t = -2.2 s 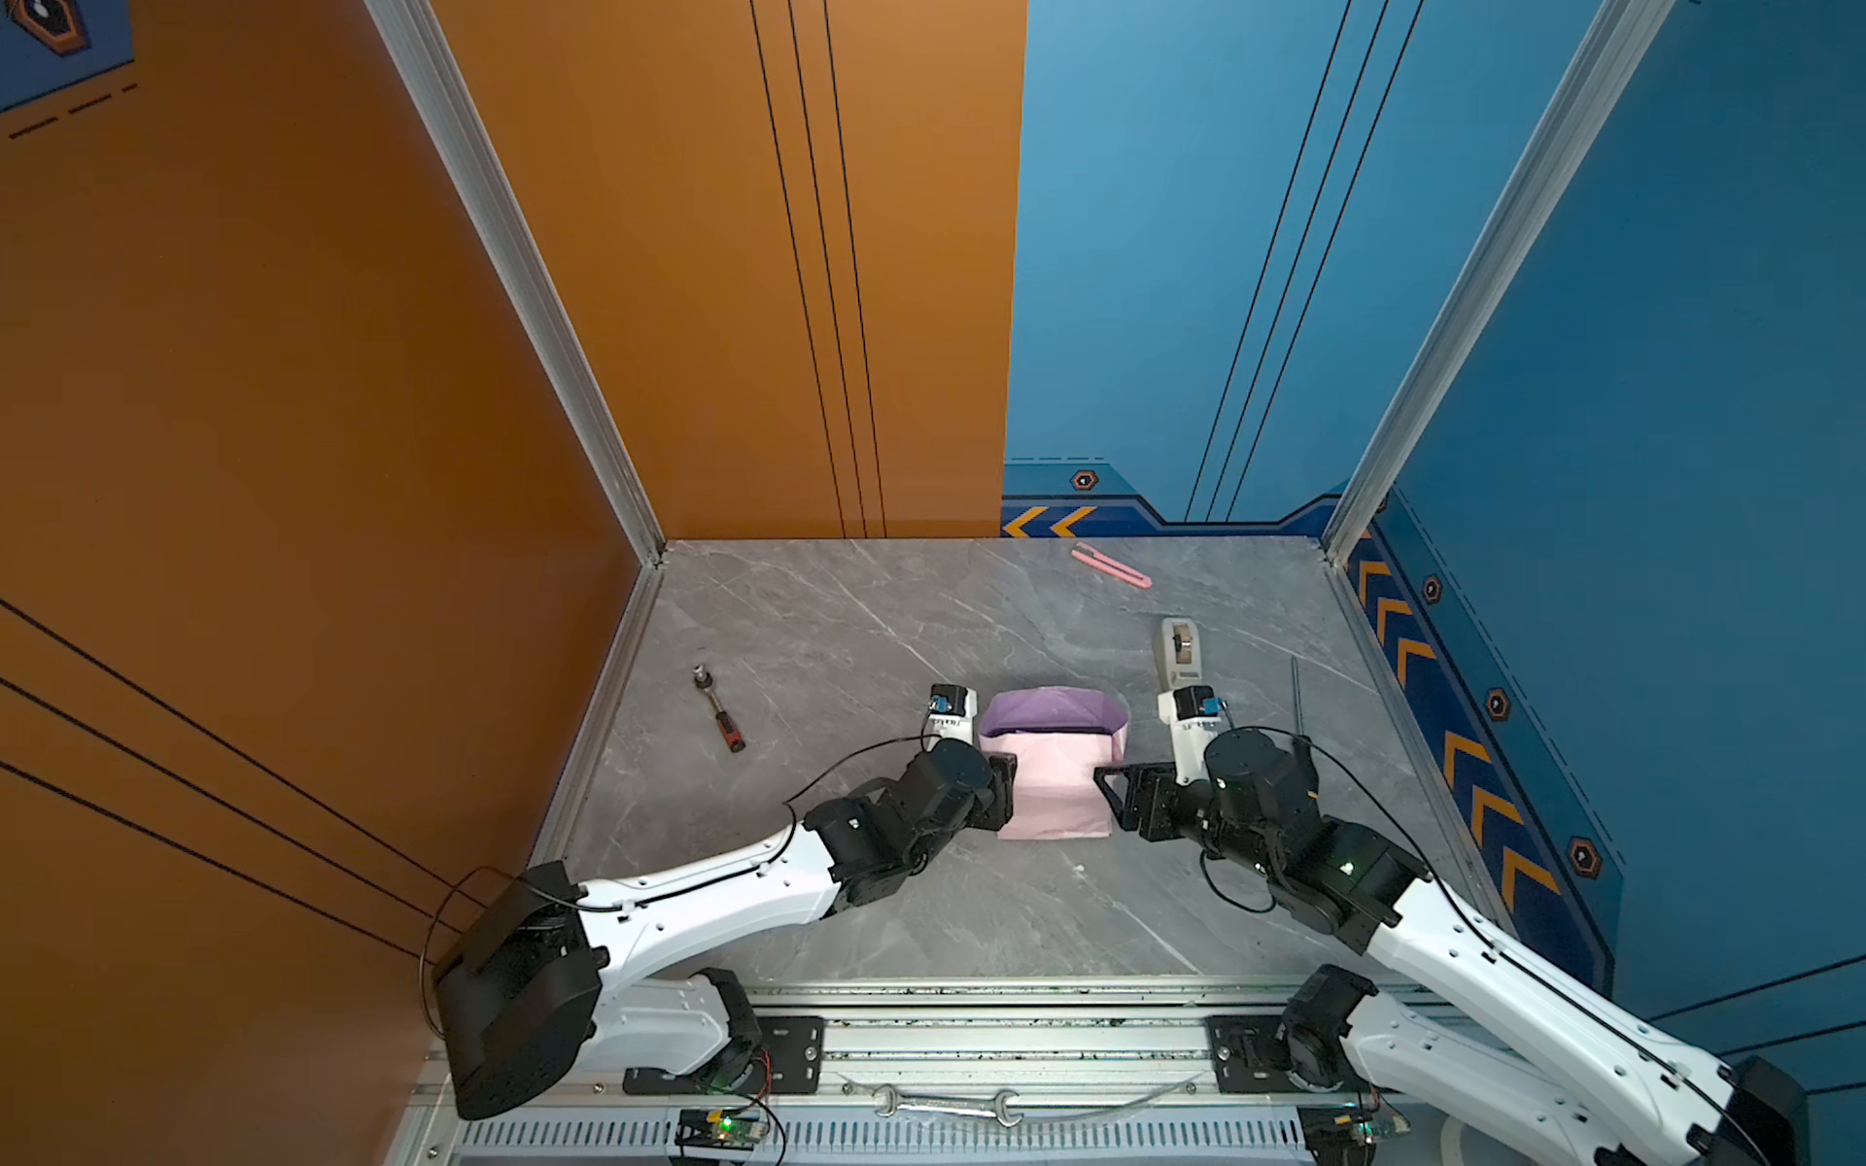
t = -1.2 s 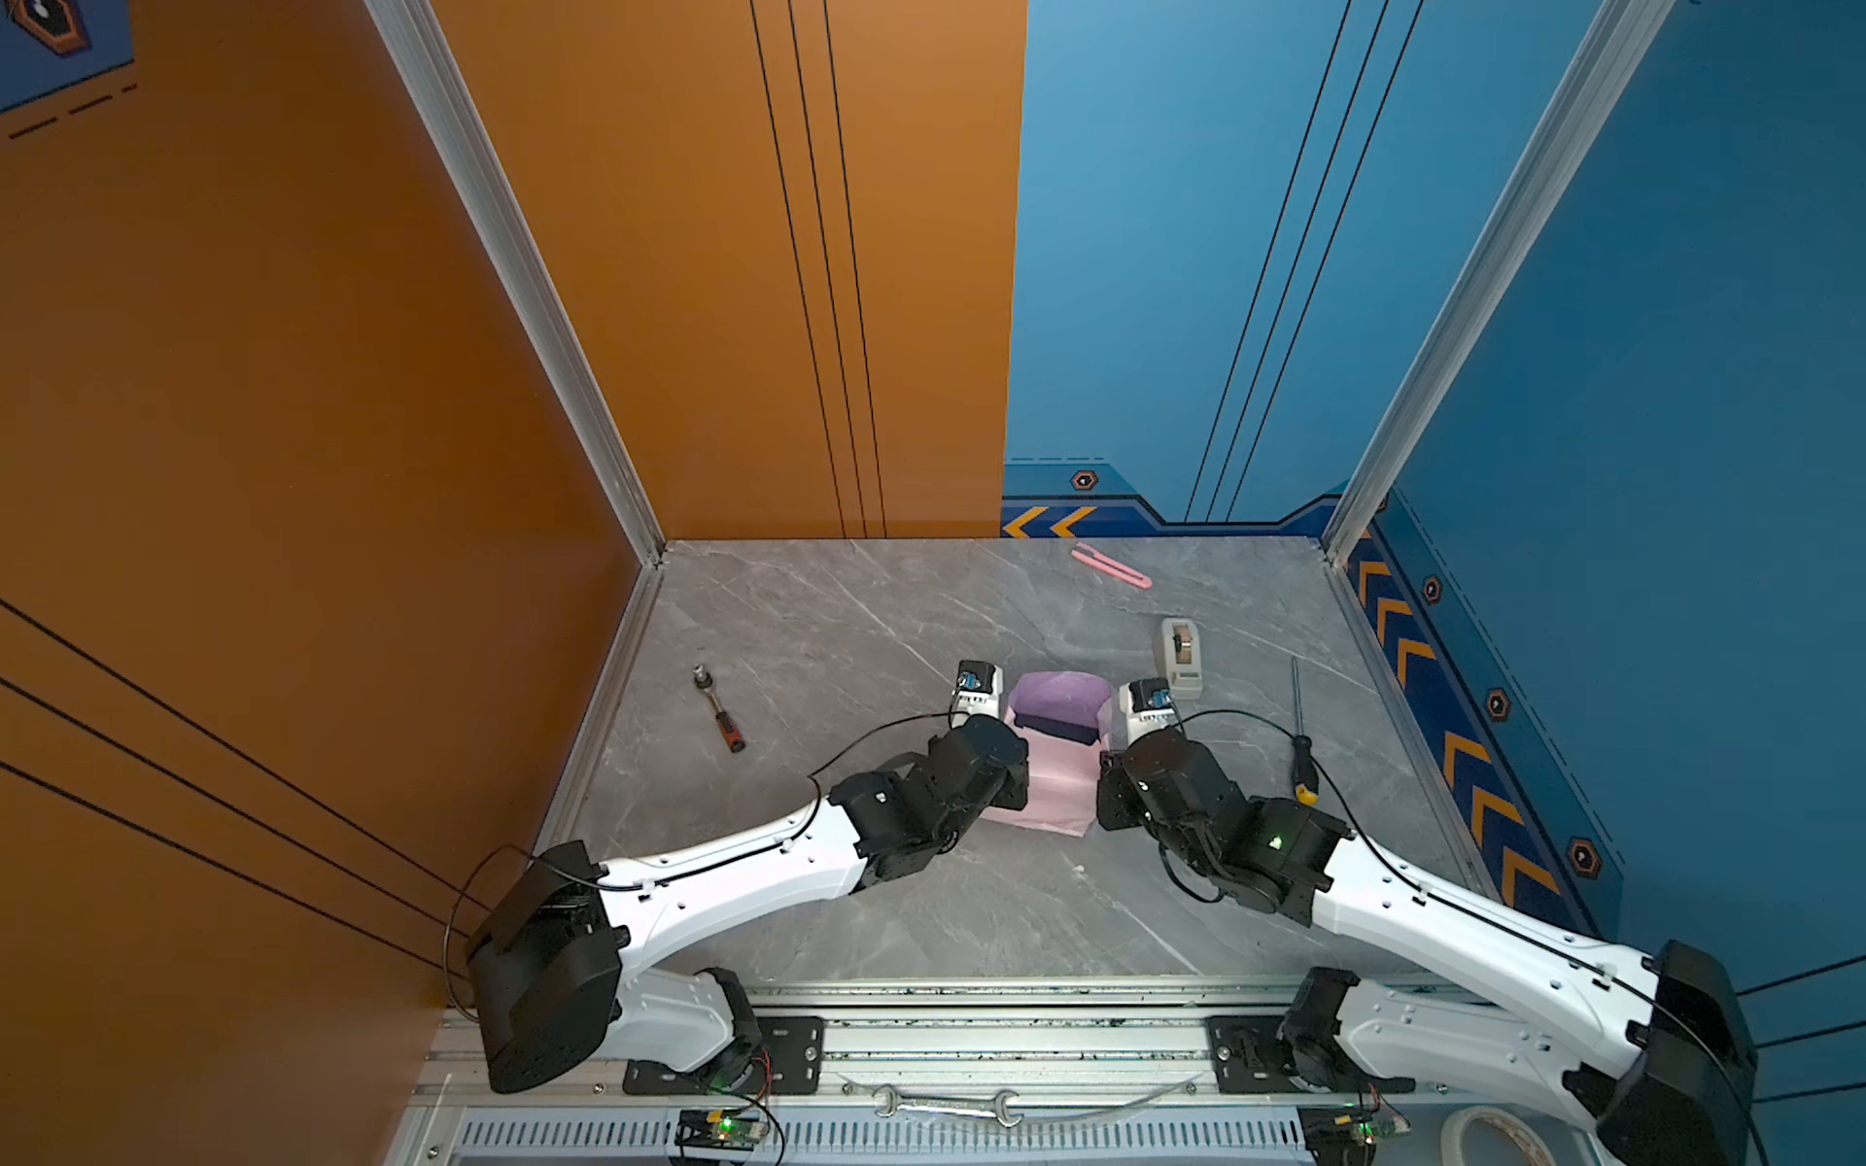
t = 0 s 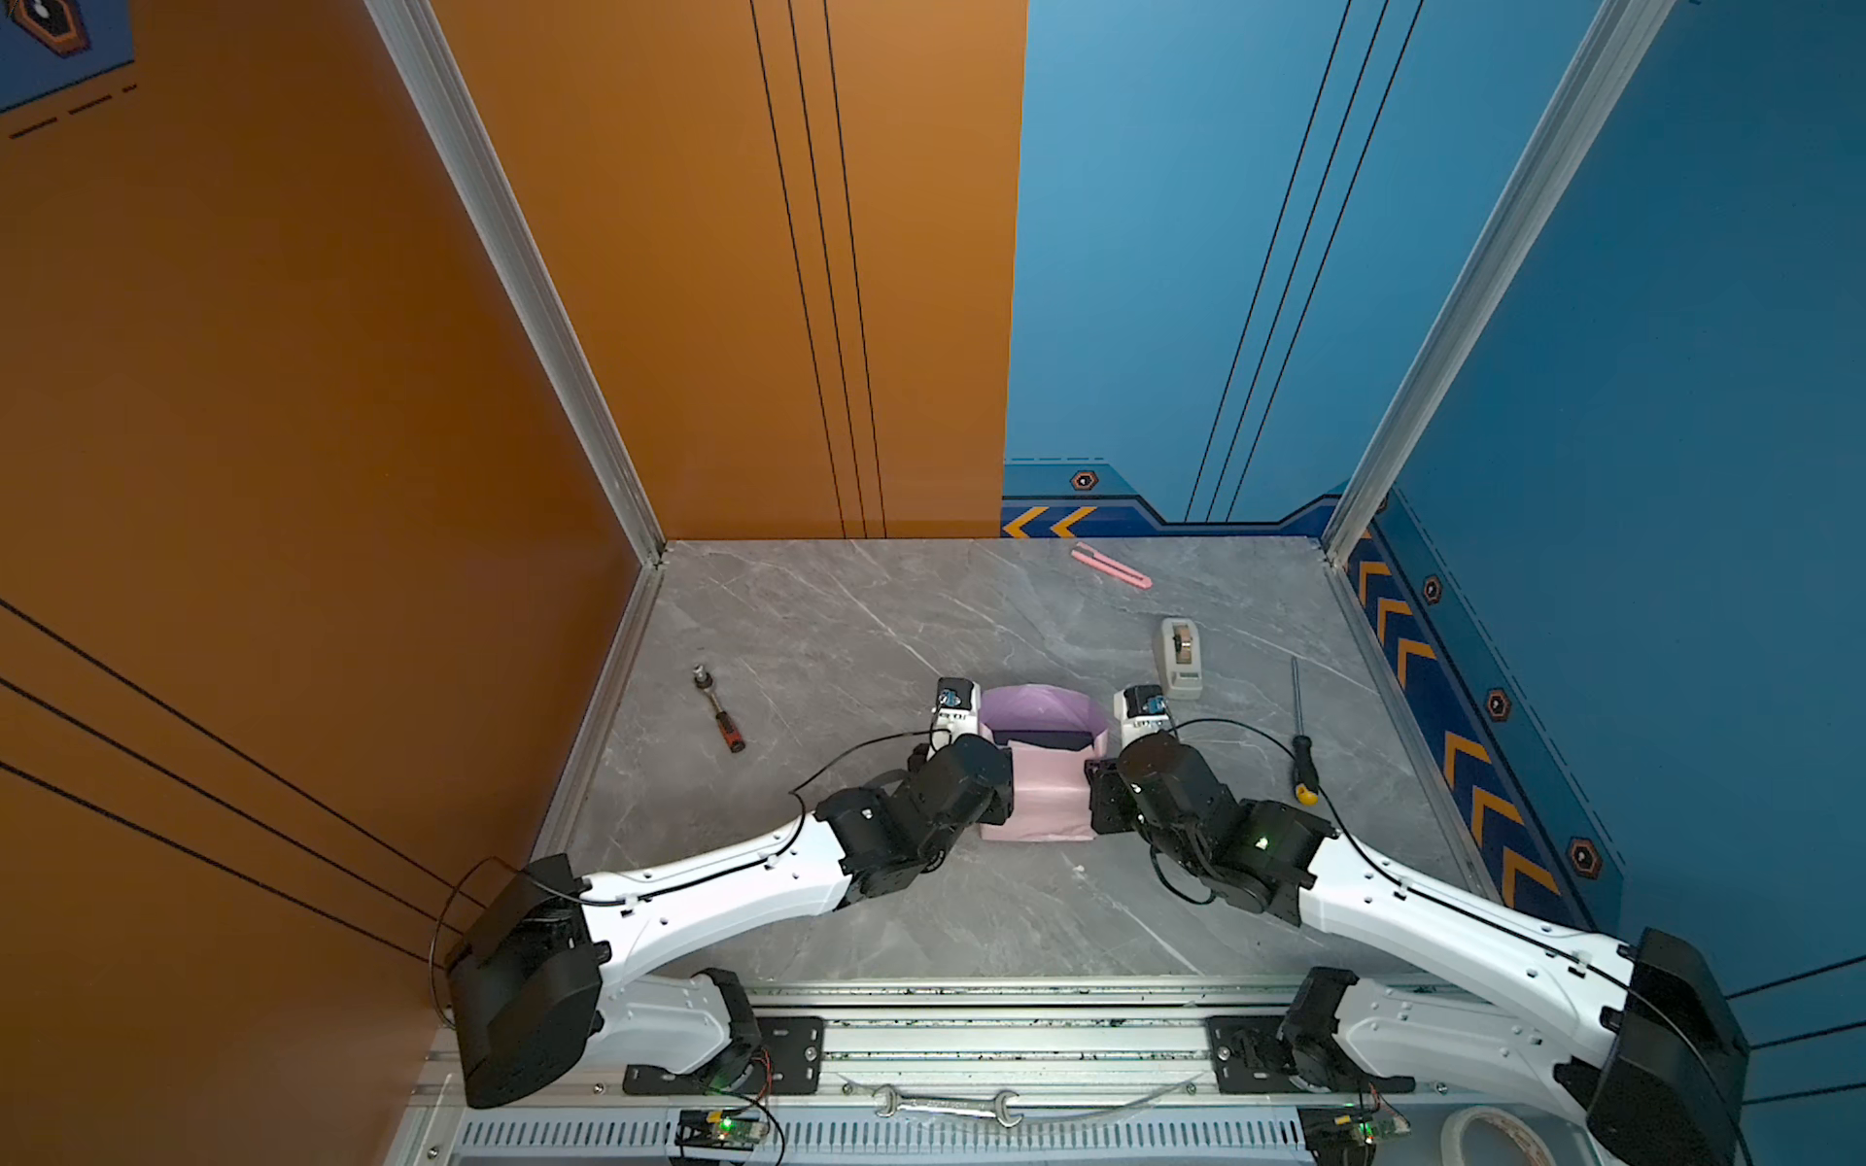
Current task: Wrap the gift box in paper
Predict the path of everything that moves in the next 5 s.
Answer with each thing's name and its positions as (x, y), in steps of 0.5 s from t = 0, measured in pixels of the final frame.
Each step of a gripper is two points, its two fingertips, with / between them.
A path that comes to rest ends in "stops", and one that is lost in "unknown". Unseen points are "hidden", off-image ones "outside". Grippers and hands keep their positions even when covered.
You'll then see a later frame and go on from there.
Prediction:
robot's left gripper: (962, 750)/(1010, 755) (972, 766)/(1010, 768) (992, 762)/(993, 762) (987, 763)/(988, 764) (986, 763)/(987, 763) (985, 764)/(986, 764) (985, 763)/(989, 764) (921, 720)/(975, 718) (925, 752)/(968, 748) (955, 742)/(993, 742) (971, 731)/(1007, 736)
robot's right gripper: (1085, 767)/(1102, 766) (1085, 773)/(1102, 772) (1082, 777)/(1099, 776) (1074, 773)/(1103, 769) (1122, 728)/(1155, 730) (1100, 778)/(1134, 783) (1073, 780)/(1107, 782) stops

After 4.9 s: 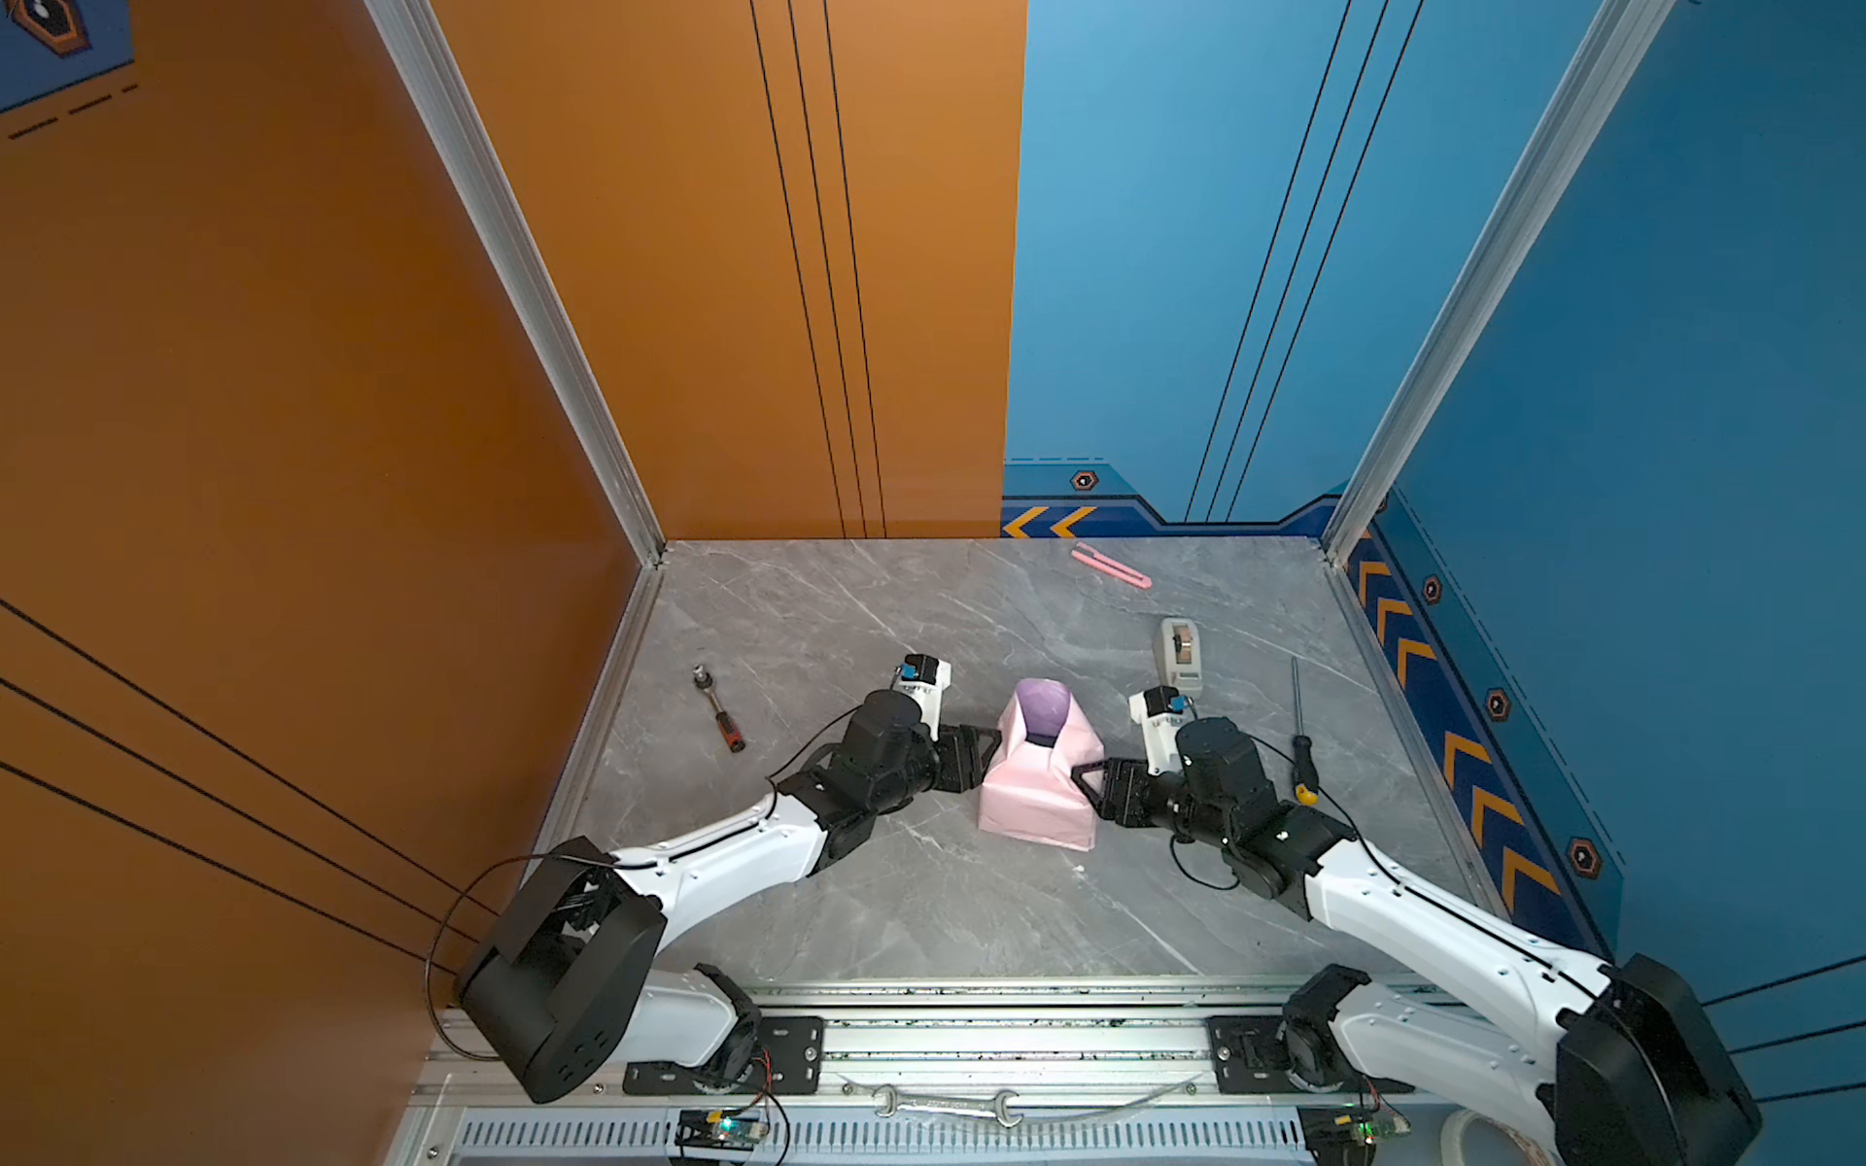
pink and purple wrapping paper: (1041, 767) (1041, 770) (1042, 770) (1049, 775) (1063, 792) (1070, 801) (1075, 808) (1078, 814) (1073, 817) stops
dark gift box: (1038, 784) (1038, 784) (1040, 785) (1049, 791) (1063, 804) (1070, 813) (1075, 819) (1079, 825) (1076, 826) (1069, 822) (1062, 822)
robot's left gripper: (964, 734)/(1001, 738) (993, 725)/(1021, 733) (1016, 723)/(1026, 729) (1023, 729)/(1030, 733) (1036, 760)/(1046, 767) (1047, 762)/(1049, 764) (1049, 780)/(1050, 780) (1046, 777)/(1052, 782) (1041, 783)/(1042, 783) (1025, 776)/(1026, 776) (1016, 779)/(1020, 782)
robot's right gripper: (1074, 776)/(1105, 777) (1073, 778)/(1102, 779) (1070, 769)/(1099, 769) (1072, 770)/(1107, 765) (1074, 782)/(1115, 789) (1080, 785)/(1120, 797) (1099, 798)/(1143, 822) (1097, 801)/(1139, 830) (1098, 801)/(1141, 844) (1093, 802)/(1144, 846) (1073, 794)/(1120, 840)

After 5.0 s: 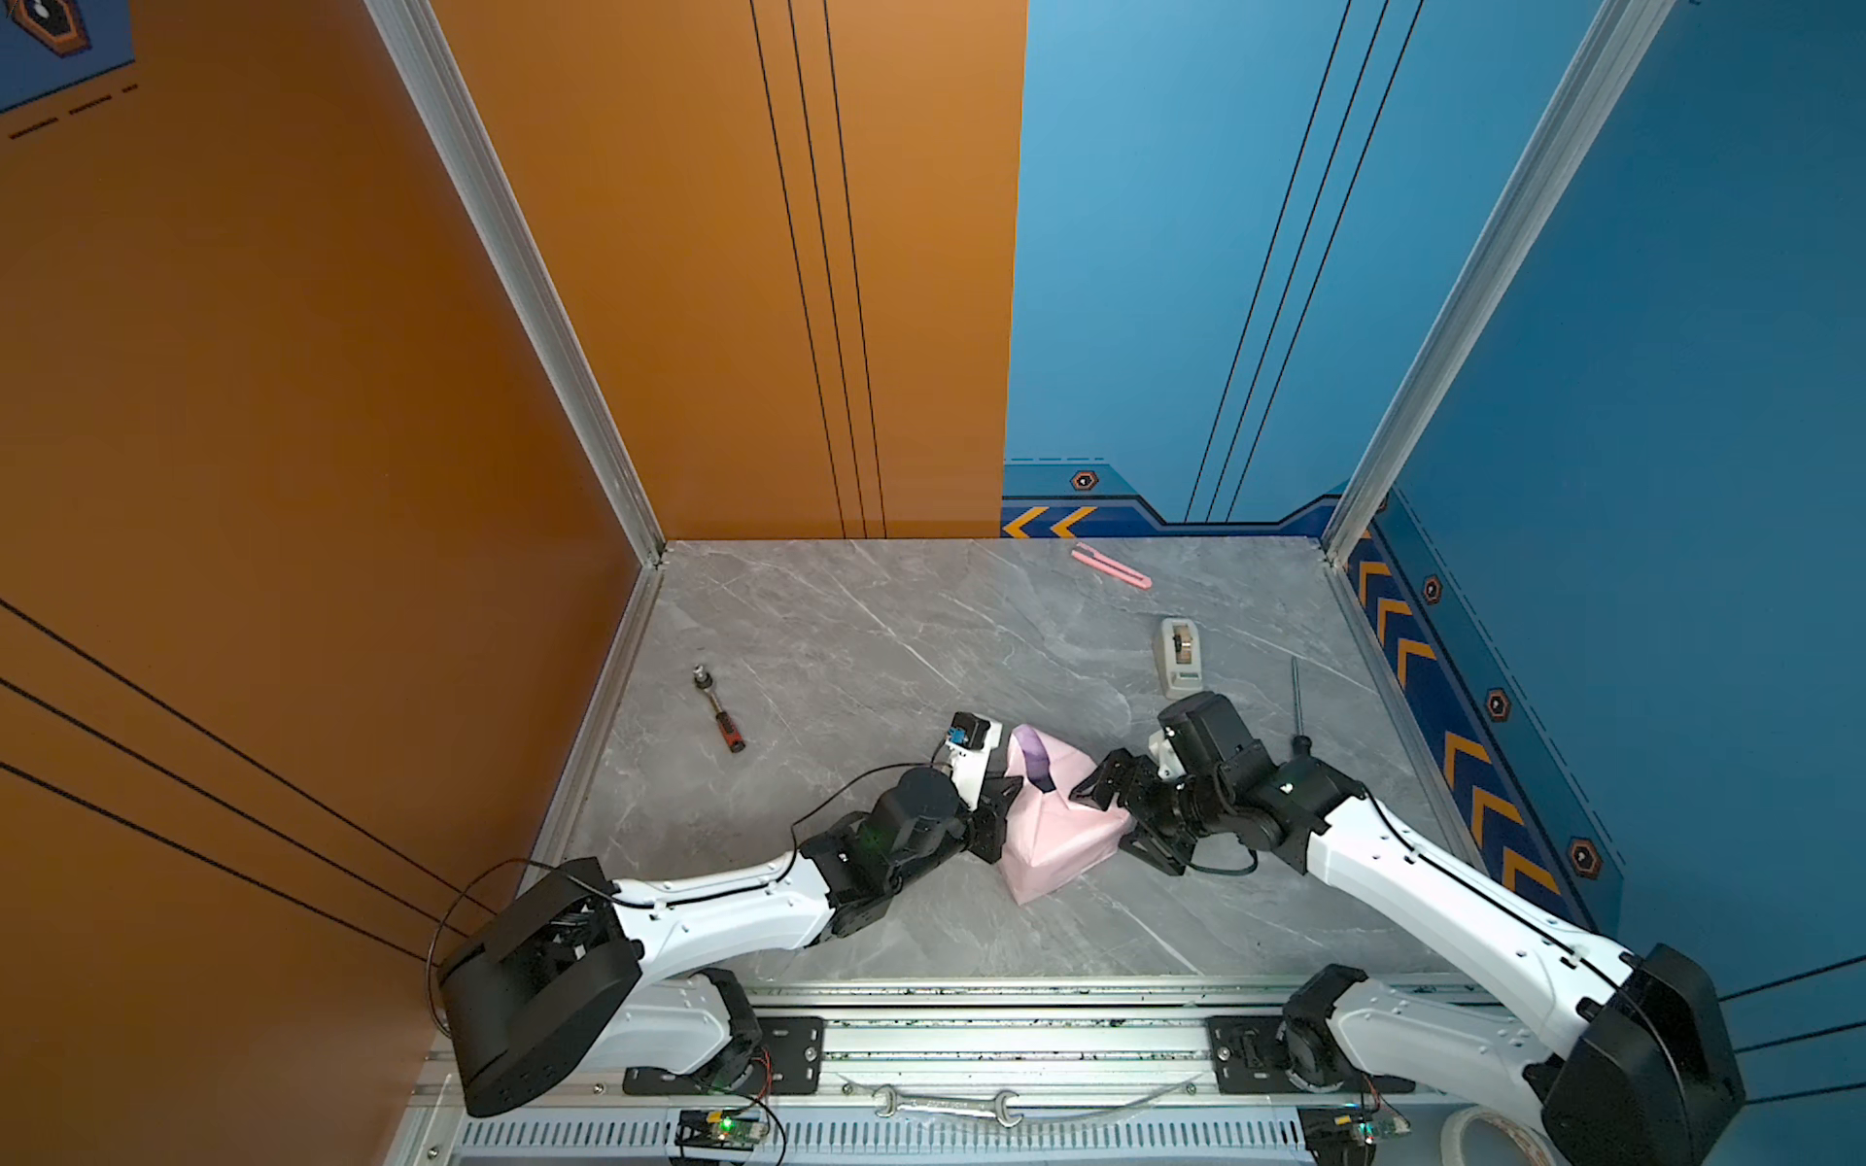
robot's left gripper: (1014, 778)/(1022, 783) (1013, 777)/(1014, 777) (959, 746)/(992, 756) (922, 780)/(968, 798) (971, 791)/(1017, 820) (995, 783)/(1024, 795) (998, 776)/(1021, 785) (1007, 763)/(1019, 766) (1005, 759)/(1007, 759) (1016, 759)/(1017, 760) (1000, 759)/(1017, 767)
robot's right gripper: (1072, 796)/(1119, 842) (1068, 791)/(1107, 835) (1048, 766)/(1086, 802) stops

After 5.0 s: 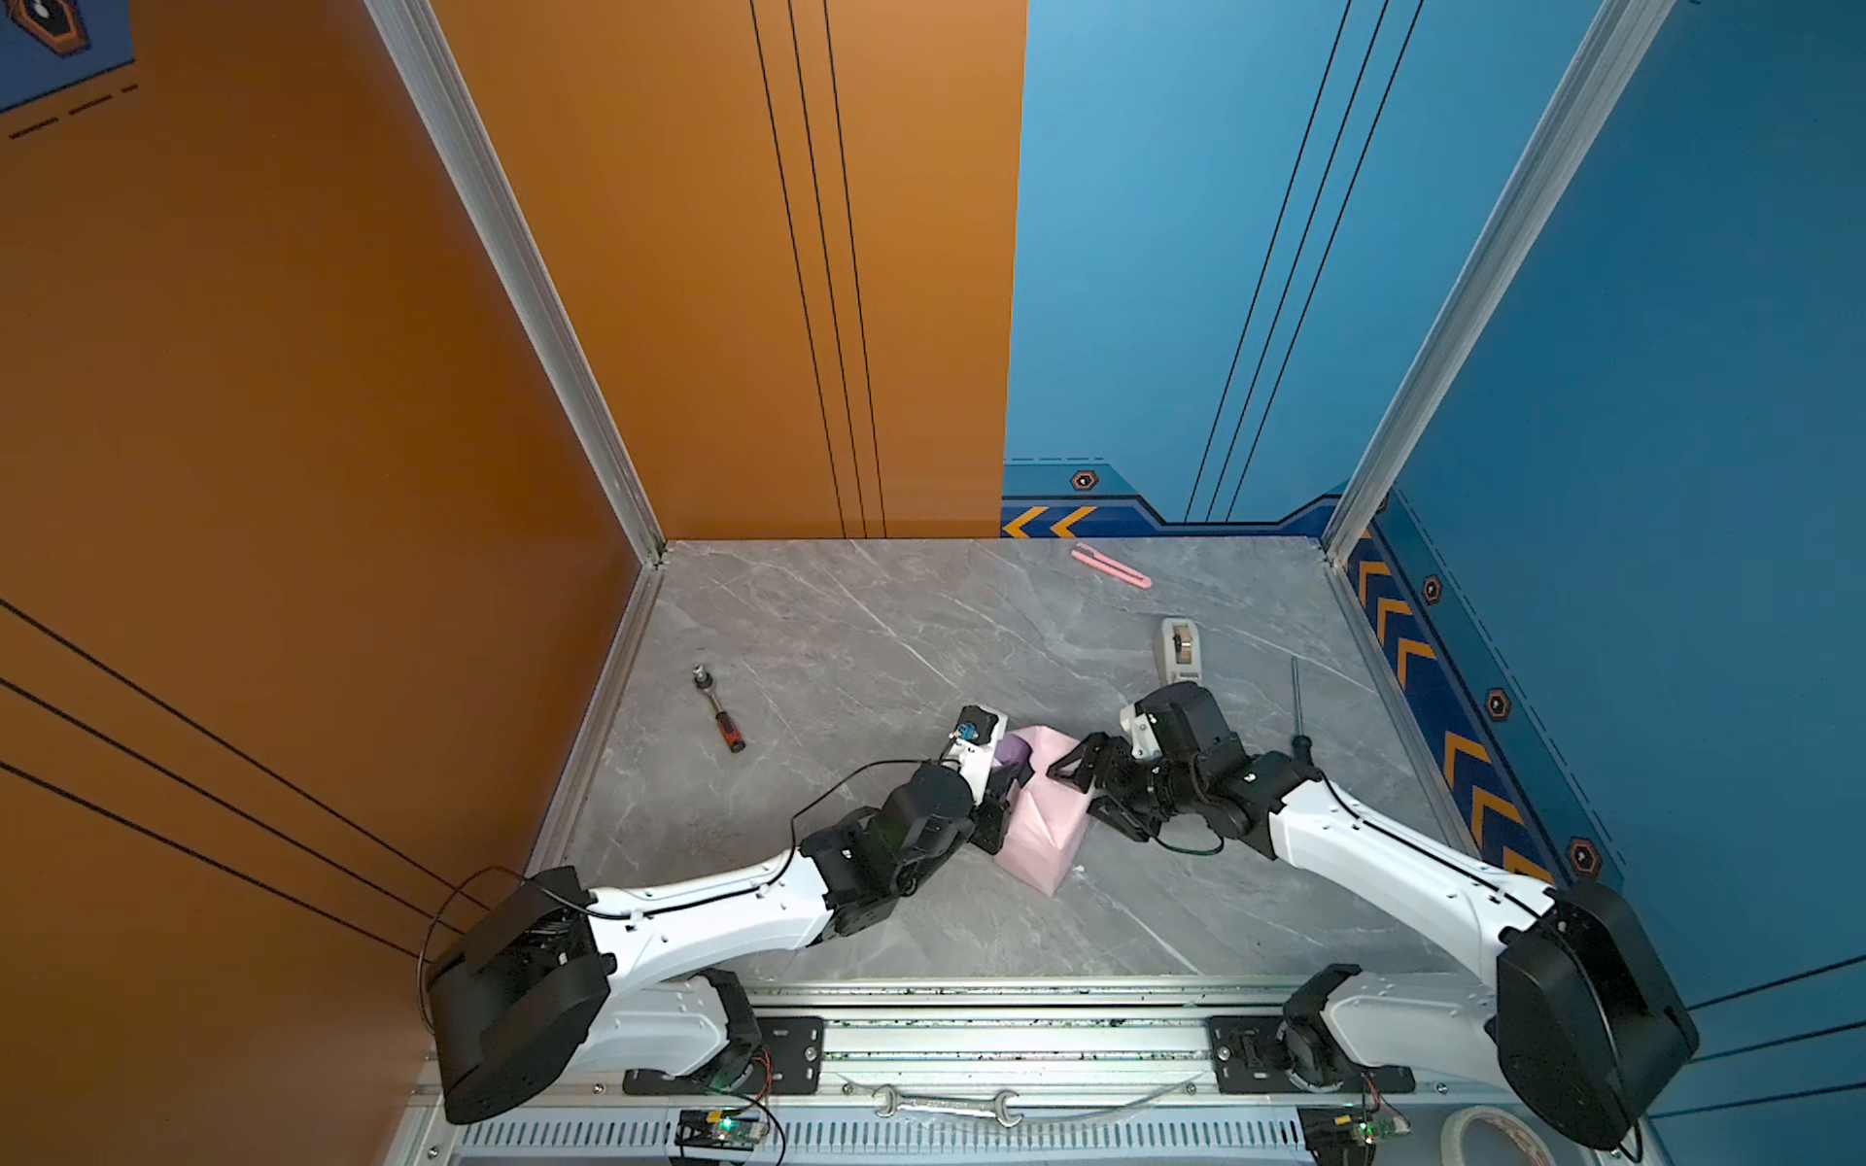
robot's left gripper: (1000, 759)/(1017, 768) (946, 775)/(1001, 803) (963, 789)/(1020, 820) (945, 789)/(1002, 828) (959, 798)/(1020, 845) (978, 779)/(1032, 810) (976, 768)/(1027, 787) (980, 762)/(1031, 780) (980, 760)/(1032, 777) (918, 735)/(982, 746) (890, 759)/(951, 758)

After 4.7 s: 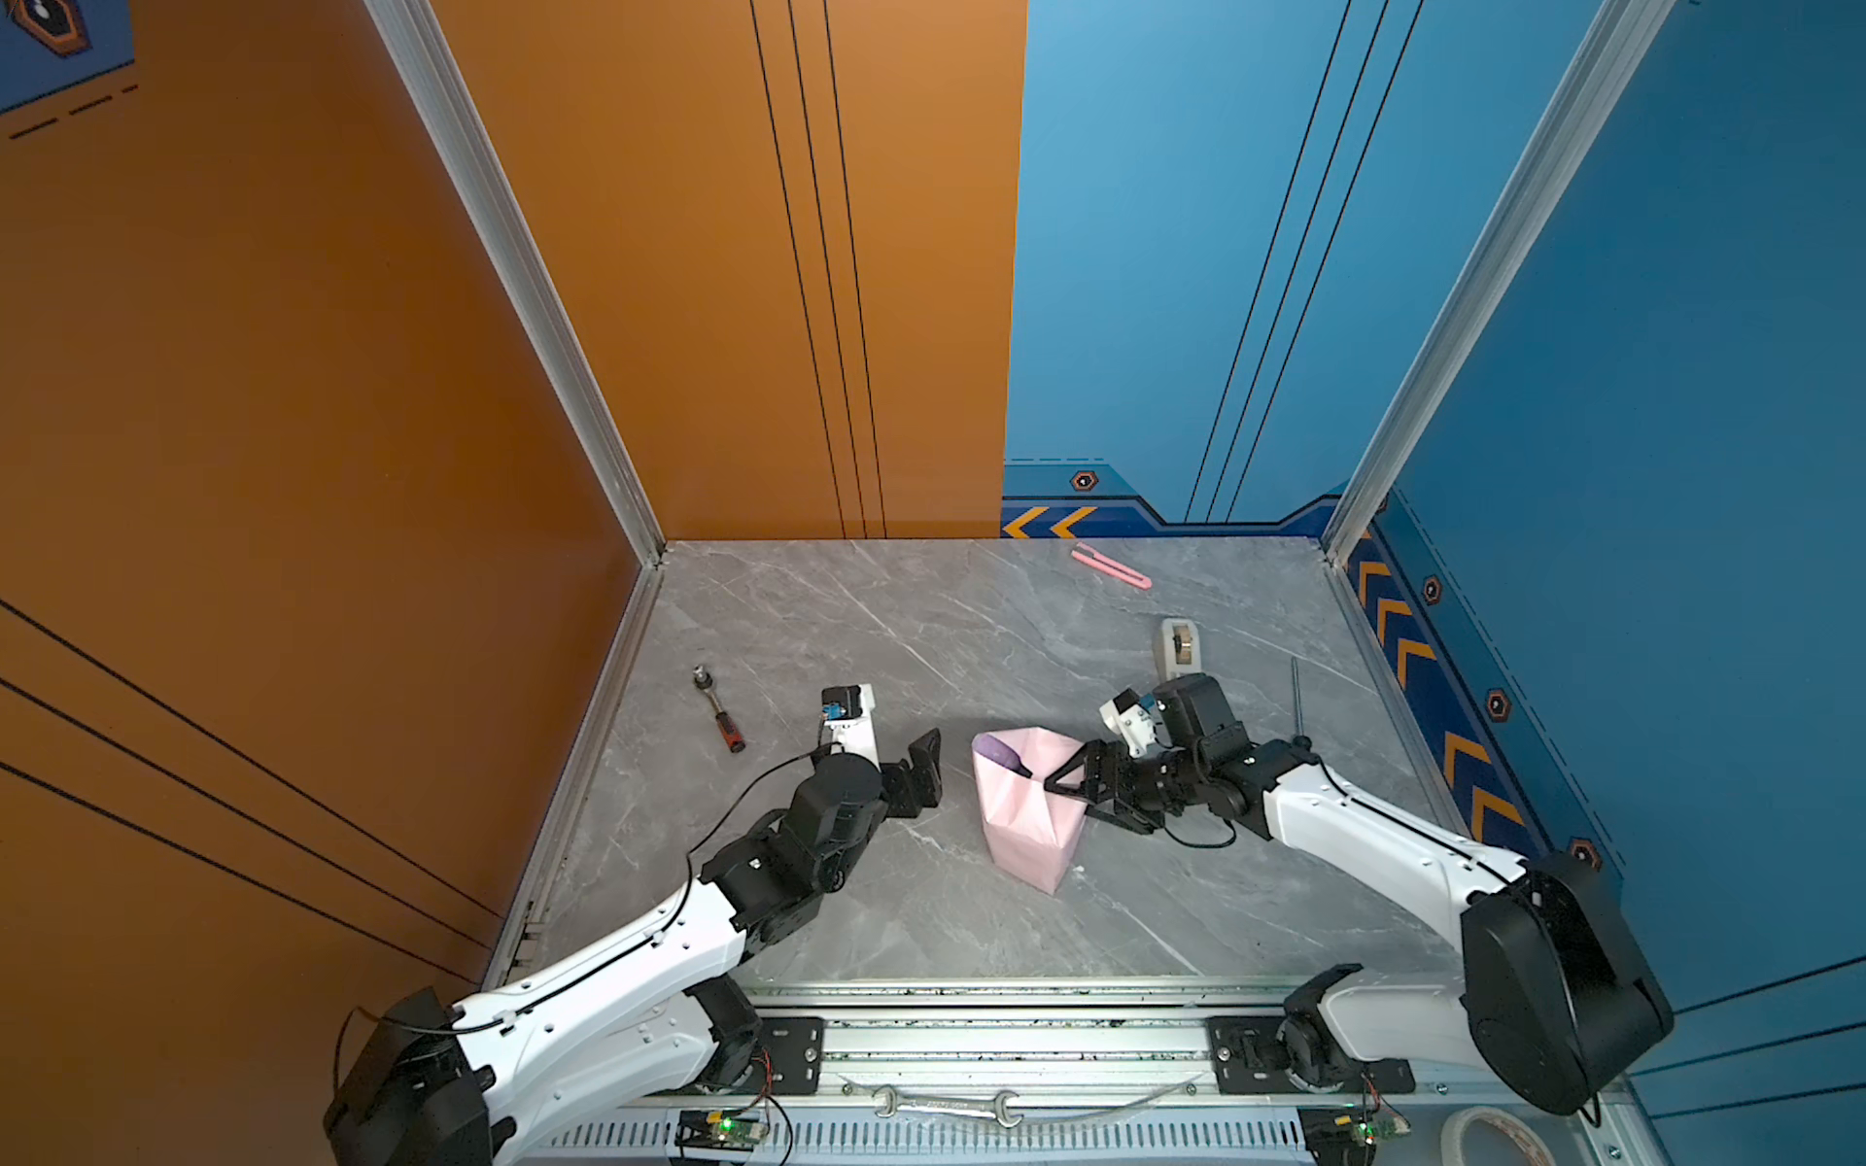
robot's left gripper: (872, 735)/(937, 734) (917, 752)/(977, 753) (974, 748)/(1026, 757) (996, 752)/(1047, 766) (992, 748)/(1047, 764) (992, 748)/(1046, 765) (991, 748)/(1047, 766) (967, 735)/(1011, 756) (1059, 787)/(1062, 791) (1044, 781)/(1060, 799) (980, 760)/(1036, 785)
robot's right gripper: (1048, 787)/(1082, 809) (1048, 787)/(1082, 809) (1047, 787)/(1082, 809) (1054, 786)/(1091, 808) (1070, 762)/(1116, 785) (1050, 764)/(1101, 789) (1052, 784)/(1094, 806) (1053, 784)/(1084, 803) (1056, 785)/(1085, 804) (1060, 785)/(1083, 801) (1048, 780)/(1066, 791)

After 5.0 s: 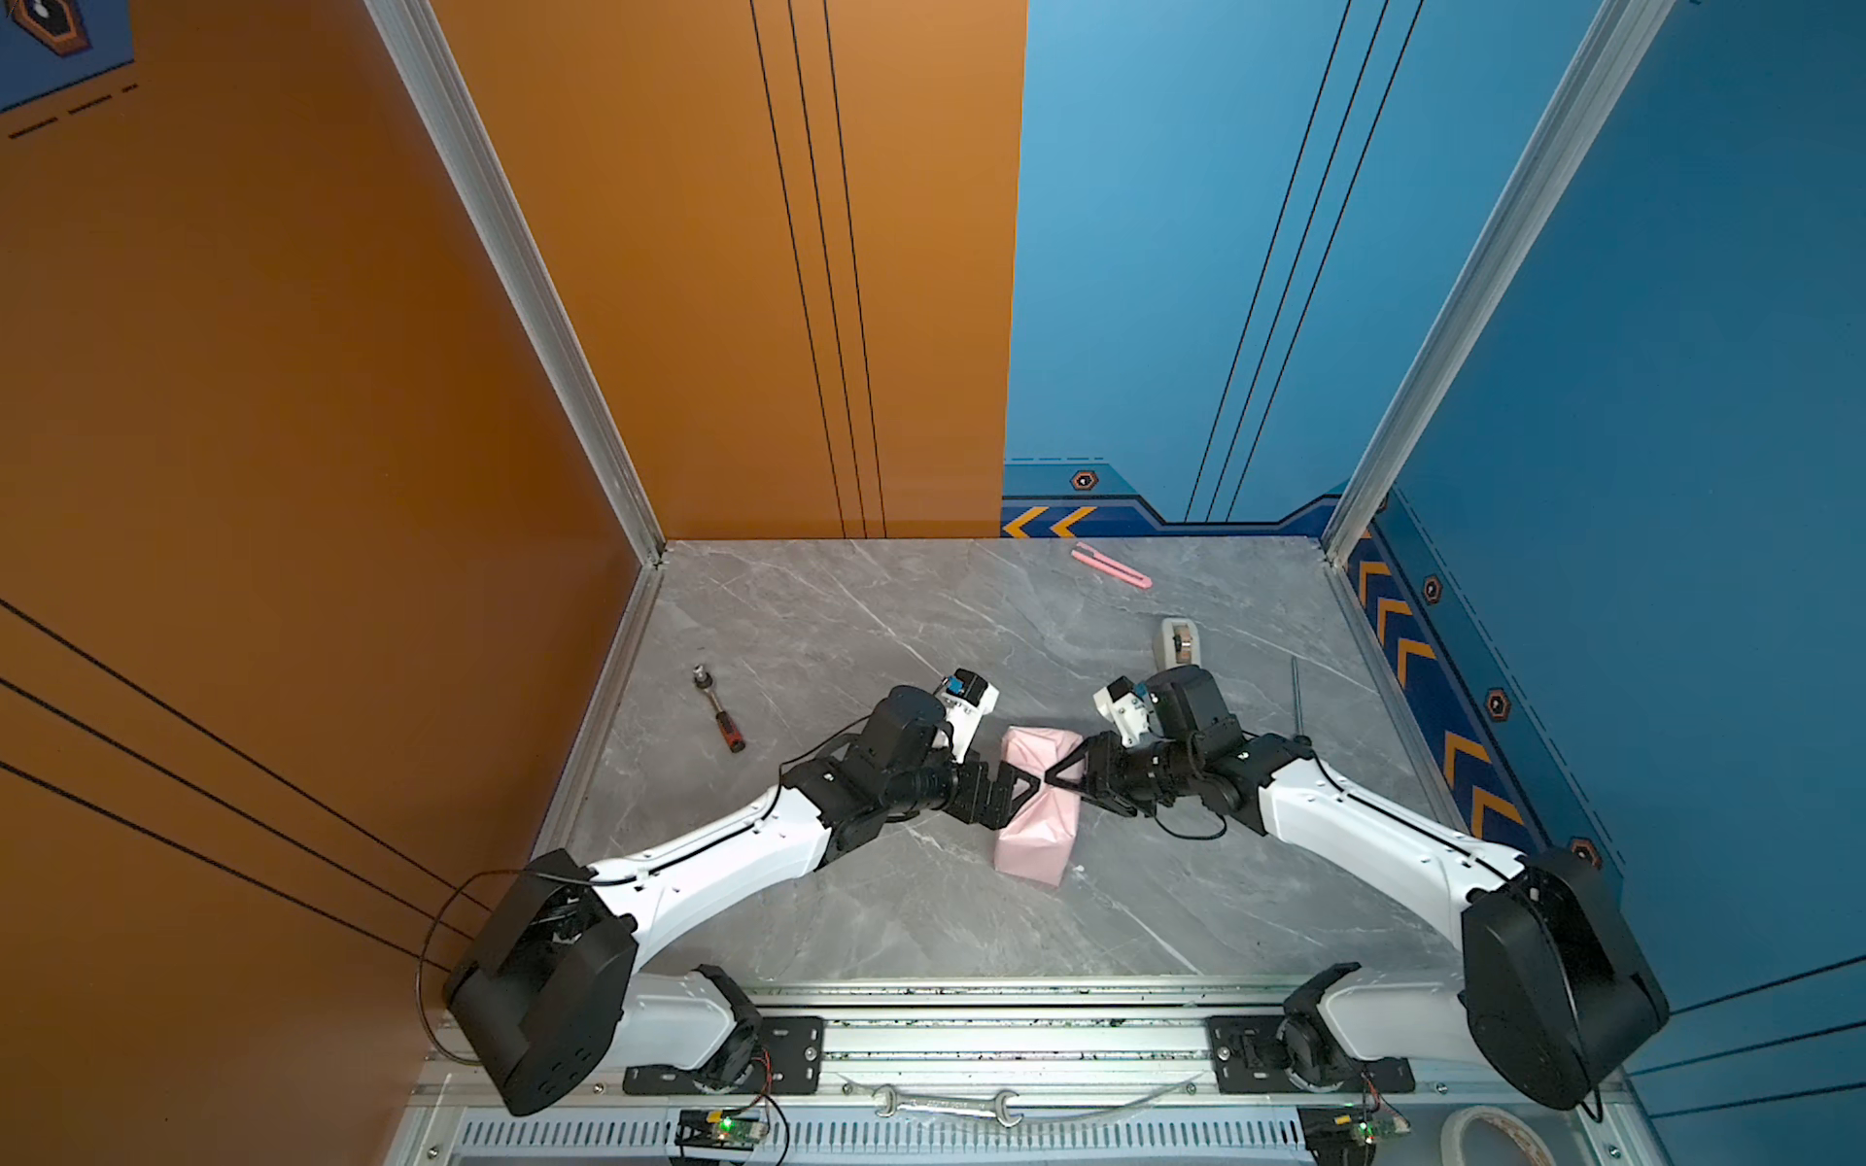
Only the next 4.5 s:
robot's right gripper: (1048, 780)/(1066, 791) (1048, 781)/(1066, 791) (1049, 781)/(1081, 798) (1055, 795)/(1085, 812) (1053, 795)/(1073, 806) (1052, 793)/(1081, 808) (1149, 710)/(1173, 723) (1195, 660)/(1215, 673) (1184, 650)/(1200, 661) (1181, 653)/(1194, 662)

